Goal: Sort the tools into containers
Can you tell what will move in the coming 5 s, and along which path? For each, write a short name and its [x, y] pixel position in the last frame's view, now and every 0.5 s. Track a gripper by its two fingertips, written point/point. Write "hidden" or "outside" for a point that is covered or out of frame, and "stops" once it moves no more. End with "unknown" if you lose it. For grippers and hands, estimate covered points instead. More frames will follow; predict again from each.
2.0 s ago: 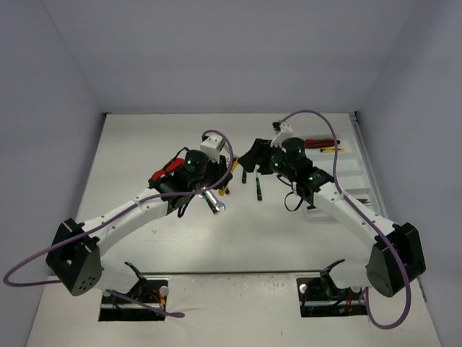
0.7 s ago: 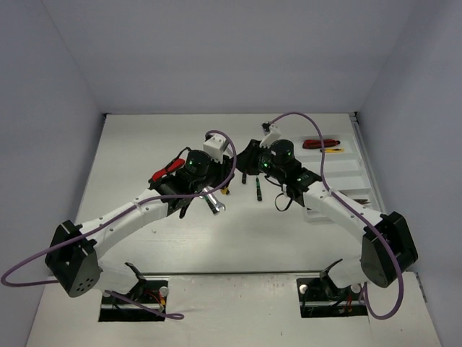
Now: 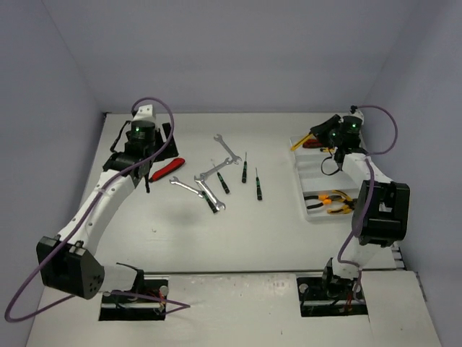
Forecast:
yellow utility knife: [304, 140] [316, 144] [314, 152] stops
red utility knife: [167, 170] [167, 170] [167, 170] [167, 170] [167, 170] [167, 171] [183, 169] [214, 170] [222, 177] [228, 172] [267, 158]
robot's left gripper: [154, 152]/[175, 148] [145, 159]/[168, 156] [147, 163]/[169, 161] [150, 161]/[170, 163] [160, 169]/[177, 173] [167, 171]/[173, 172] [178, 163]/[185, 165] [213, 176]/[220, 179] [218, 175]/[225, 177] [218, 172]/[228, 175] [154, 152]/[180, 150]
robot's right gripper: [313, 130]/[315, 132] [322, 139]/[324, 141] [331, 126]/[340, 137] [308, 135]/[321, 143] [294, 156]/[307, 162] [293, 158]/[306, 164] [275, 161]/[288, 165] [231, 156]/[246, 157] [220, 159]/[233, 160] [223, 159]/[227, 159] [308, 125]/[312, 127]

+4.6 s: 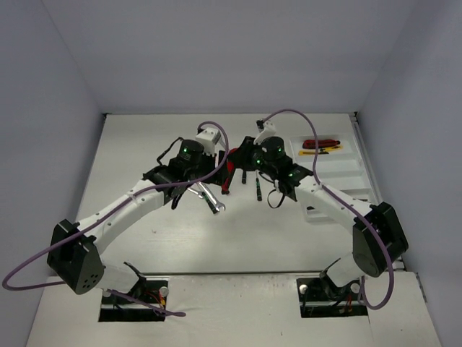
red utility knife: [230, 171] [281, 153] [314, 143] [314, 146] [313, 147] [313, 147] [313, 147] [313, 147] [313, 147] [313, 147] hidden
green and black screwdriver: [258, 186] [258, 186] [258, 186] [258, 186] [258, 186] [258, 186] [259, 185] [283, 181] [331, 177] [331, 178] [327, 180]
robot's left gripper: [211, 168]/[227, 172] [141, 154]/[168, 151] [133, 165]/[161, 163] [135, 165]/[162, 164] [135, 165]/[163, 164] [136, 166]/[164, 165] stops
robot's right gripper: [230, 155]/[234, 155] [319, 122]/[322, 125] [322, 132]/[324, 135] [327, 131]/[336, 142] [293, 131]/[308, 136] [254, 182]/[266, 181] [257, 187]/[259, 187] [284, 160]/[286, 160] [330, 174]/[332, 177] [329, 175]/[331, 180] [303, 159]/[314, 167]

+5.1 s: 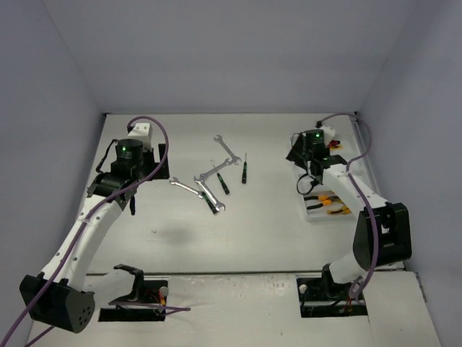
green and black screwdriver: [245, 170] [245, 170] [257, 166] [292, 154] [325, 169] [336, 179] [336, 182] [336, 186] stops
green and black screwdriver: [222, 180] [222, 180] [222, 180] [222, 180] [222, 180] [222, 180] [222, 180] [222, 180] [222, 180] [225, 183] [263, 182]
robot's right gripper: [290, 155]/[302, 161] [243, 168]/[253, 167] [245, 169]/[248, 168] [261, 162]/[263, 163] [335, 166]/[337, 168] [334, 170]/[340, 179] [279, 159]/[292, 163] [222, 182]/[231, 178] [218, 185]/[224, 182] [220, 182]/[223, 181] [251, 198]/[254, 197]

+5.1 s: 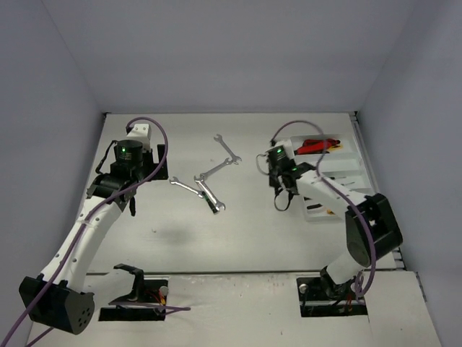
green and black screwdriver: [276, 181] [323, 178] [330, 181] [327, 186] stops
green and black screwdriver: [208, 200] [208, 200] [208, 200] [208, 200] [208, 200] [208, 200] [211, 202] [289, 170] [329, 174] hidden hidden
robot's right gripper: [274, 181]/[277, 181] [331, 172]/[333, 174] [323, 172]/[328, 181] [268, 161]/[279, 163] [209, 196]/[217, 190] [203, 204]/[209, 199] [206, 203]/[208, 201] [285, 153]/[288, 154] [336, 174]/[338, 177] [326, 167]/[334, 180] [250, 157]/[263, 155]

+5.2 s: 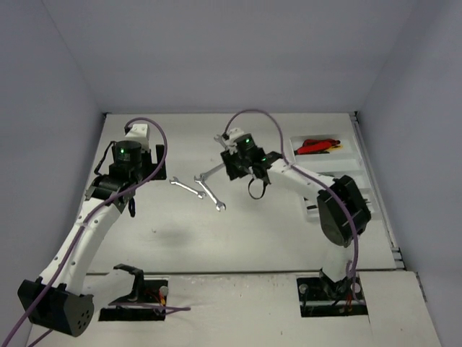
large silver wrench: [210, 193] [210, 193] [215, 197] [238, 218] [240, 220] [244, 215] [253, 201] [262, 188] [278, 174] [317, 156] [327, 158]
robot's right gripper: [228, 173]/[237, 168] [208, 198]/[214, 192] [213, 200]/[216, 198] [239, 222]/[242, 220] [239, 223]/[244, 219] [239, 221]/[244, 218] [238, 219]/[242, 216] [243, 206]/[247, 205] [280, 165]/[283, 166] [325, 150]/[327, 153] [327, 156]/[329, 160]

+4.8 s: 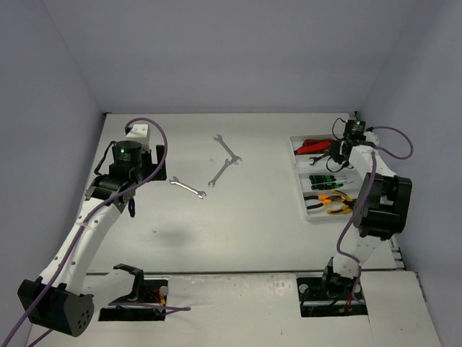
large silver wrench: [328, 153] [325, 166] stops
small silver wrench: [188, 188] [188, 188] [188, 188] [188, 188] [188, 188] [212, 203] [226, 214] [226, 214] [225, 214] [246, 193] [299, 168]
robot's left gripper: [135, 167]/[162, 167] [135, 167]/[162, 167] [133, 167]/[161, 167] [122, 168]/[151, 166] [110, 167]/[140, 162] [120, 166]/[149, 164] [120, 159]/[150, 161] [112, 133]/[145, 136] [103, 141]/[136, 141] [103, 144]/[137, 144] [106, 144]/[138, 144]
robot's right gripper: [329, 151]/[331, 155] [326, 152]/[331, 162] [255, 148]/[266, 149] [195, 185]/[204, 179] [188, 194]/[193, 189] [214, 207]/[216, 205] [228, 219]/[231, 216] [223, 216]/[228, 212] [222, 216]/[224, 214] [232, 203]/[235, 202] [305, 151]/[308, 153]

